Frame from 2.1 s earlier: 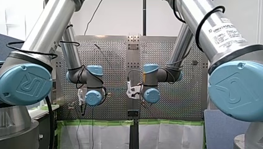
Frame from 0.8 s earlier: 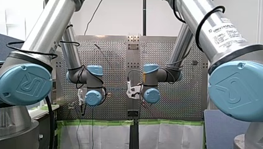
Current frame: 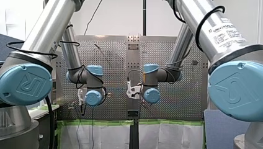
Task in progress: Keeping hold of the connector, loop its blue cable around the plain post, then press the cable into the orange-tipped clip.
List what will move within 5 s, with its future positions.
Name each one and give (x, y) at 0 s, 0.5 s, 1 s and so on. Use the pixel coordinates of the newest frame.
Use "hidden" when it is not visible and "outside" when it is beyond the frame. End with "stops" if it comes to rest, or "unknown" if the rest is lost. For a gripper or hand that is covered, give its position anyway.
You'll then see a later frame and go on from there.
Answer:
blue cable with connector: (99, 111) (99, 111) (99, 111) (99, 112) (99, 113) (98, 115) (98, 116) (97, 116) (96, 110) (94, 103) (93, 96)
robot's left gripper: (103, 91) (103, 91) (103, 91) (103, 91) (103, 96) (102, 103) (103, 100) (103, 100) (100, 93) (102, 76) (100, 62)
robot's right gripper: (141, 88) (141, 88) (141, 88) (141, 88) (141, 88) (141, 88) (141, 99) (141, 99) (137, 86) (134, 65) (136, 46)

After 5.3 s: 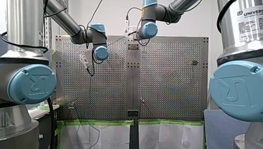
blue cable with connector: (92, 91) (88, 87) (85, 83) (81, 84) (79, 83) (80, 84) (81, 85) (83, 86) (85, 86) (88, 87) (90, 88)
robot's left gripper: (98, 53) (95, 34) (91, 30) (87, 39) (82, 42) (86, 47) (89, 52) (93, 57) (93, 60) stops
robot's right gripper: (136, 36) (136, 40) (136, 33) (135, 36) (132, 38) (132, 45) (134, 53) (132, 68) (131, 76) (131, 87) (132, 99)

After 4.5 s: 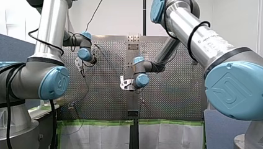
blue cable with connector: (88, 87) (90, 88) (91, 89) (93, 90) (95, 91) (97, 93) (97, 93) (98, 92) (98, 90) (98, 89) (98, 88)
robot's left gripper: (94, 61) (93, 62) (93, 67) (93, 67) (93, 67) stops
robot's right gripper: (131, 87) (132, 99) (134, 112) (138, 124) (144, 137) outside outside (158, 144) (158, 132) (161, 122) (161, 117)

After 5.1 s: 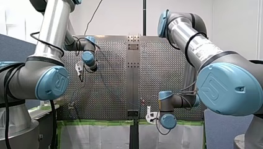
robot's left gripper: (95, 68) (95, 69) (95, 69) (95, 69) (94, 70) (91, 67) (87, 67) (84, 71) (84, 69) (82, 69) (84, 77)
robot's right gripper: (161, 116) (161, 102) (163, 99) (162, 105) stops

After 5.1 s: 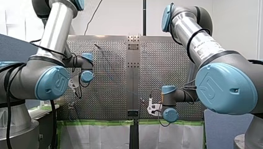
robot's left gripper: (85, 78) (86, 86) (86, 88) (85, 85) (87, 68) (86, 50) (82, 32) (85, 22) (92, 32) (92, 37) (86, 39)

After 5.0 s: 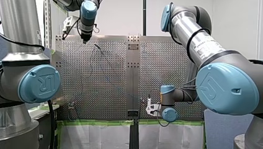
robot's left gripper: (86, 39) (83, 39) (83, 37) (85, 38) (99, 43) (107, 43) (108, 49) (107, 50) (105, 56) (104, 56) (102, 64)

